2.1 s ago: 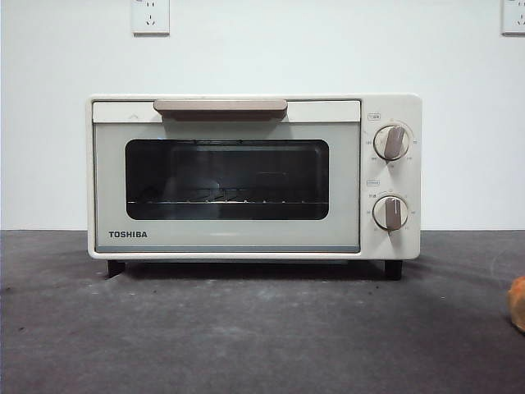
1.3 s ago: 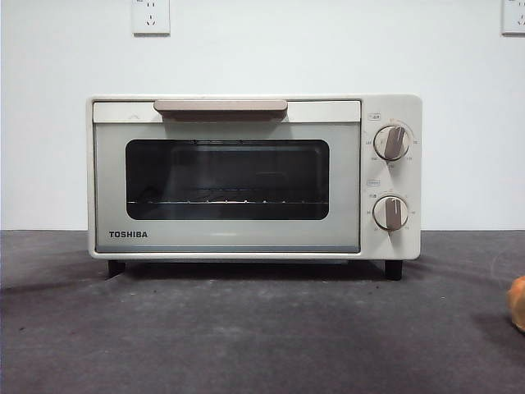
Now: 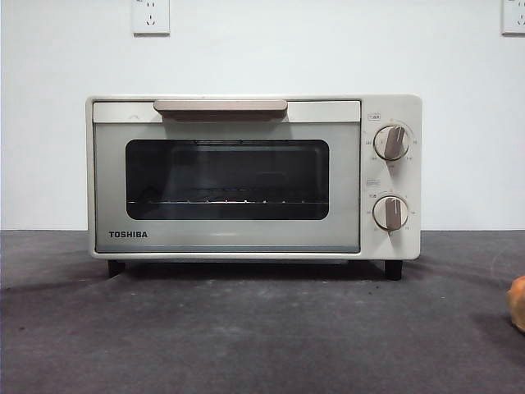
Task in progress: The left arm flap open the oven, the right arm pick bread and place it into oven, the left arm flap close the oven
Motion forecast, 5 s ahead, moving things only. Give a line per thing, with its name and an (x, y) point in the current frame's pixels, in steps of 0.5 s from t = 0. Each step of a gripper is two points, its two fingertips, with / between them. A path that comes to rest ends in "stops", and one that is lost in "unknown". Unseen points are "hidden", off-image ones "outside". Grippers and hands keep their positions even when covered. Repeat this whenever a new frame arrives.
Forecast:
left gripper: outside outside outside outside outside outside (157, 23)/(166, 16) (193, 68)/(201, 60) (208, 85)/(216, 79) (207, 95)/(215, 90) (204, 102)/(212, 97)
right gripper: outside outside (509, 139)/(523, 140) (514, 282)/(523, 279) (521, 299)/(523, 297) outside outside outside outside outside outside

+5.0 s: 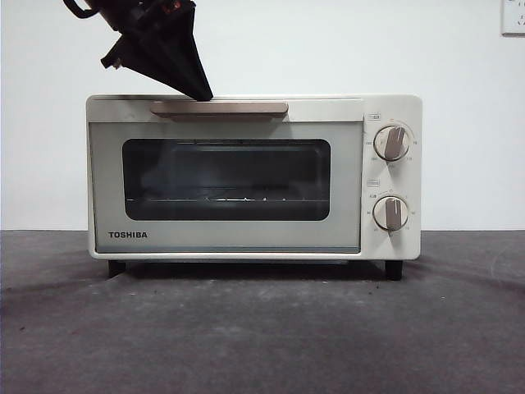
golden bread roll: hidden hidden hidden hidden hidden hidden hidden (425, 20) (289, 116) (282, 157) (277, 173)
oven door with glass window: (226, 176) (223, 178) (219, 183) (217, 193) (212, 221) (212, 274) stops
left gripper: (203, 102)/(212, 97) (194, 116)/(202, 110) (178, 144)/(187, 136) (160, 161)/(169, 154) (164, 219)/(173, 209) (150, 265)/(160, 256) (124, 102)/(135, 94) outside outside outside outside
right gripper: outside outside outside outside outside outside outside outside (260, 103)/(306, 124) (263, 143)/(299, 163) (263, 160)/(296, 178)

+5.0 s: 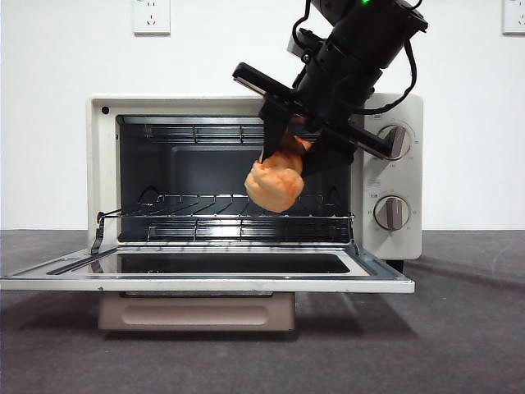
golden bread roll: (277, 173) (275, 176) (271, 185) (269, 189) (269, 189) (269, 189) (269, 189) (269, 189) (270, 189) (271, 186) (271, 175)
oven door with glass window: (212, 274) (212, 274) (212, 274) (212, 274) (212, 274) (212, 274) (212, 274) (212, 274) (213, 273) (214, 260) (216, 207)
left gripper: outside outside outside outside (74, 74)/(84, 67) (72, 128)/(81, 121) (48, 211)/(56, 203) (15, 278)/(24, 269) (5, 309)/(15, 300) (15, 307)/(24, 298) (62, 246)/(69, 238)
right gripper: (262, 161)/(296, 179) (253, 165)/(297, 186) (261, 153)/(321, 177) (294, 72)/(368, 109) outside outside outside outside outside outside outside

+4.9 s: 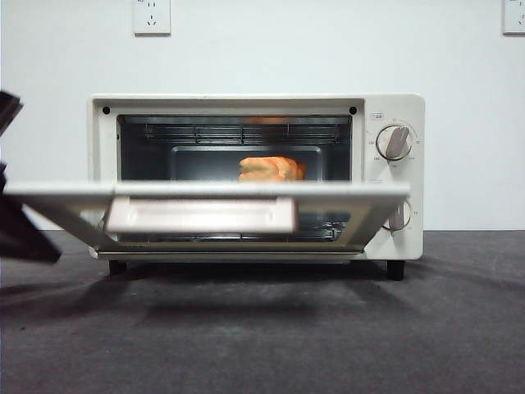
oven door with glass window: (215, 214) (222, 179) (228, 176) stops
left gripper: (52, 262)/(61, 254) (98, 183)/(101, 177) (113, 134)/(114, 128) (116, 102)/(117, 97) (97, 10)/(98, 3) outside outside outside outside outside outside

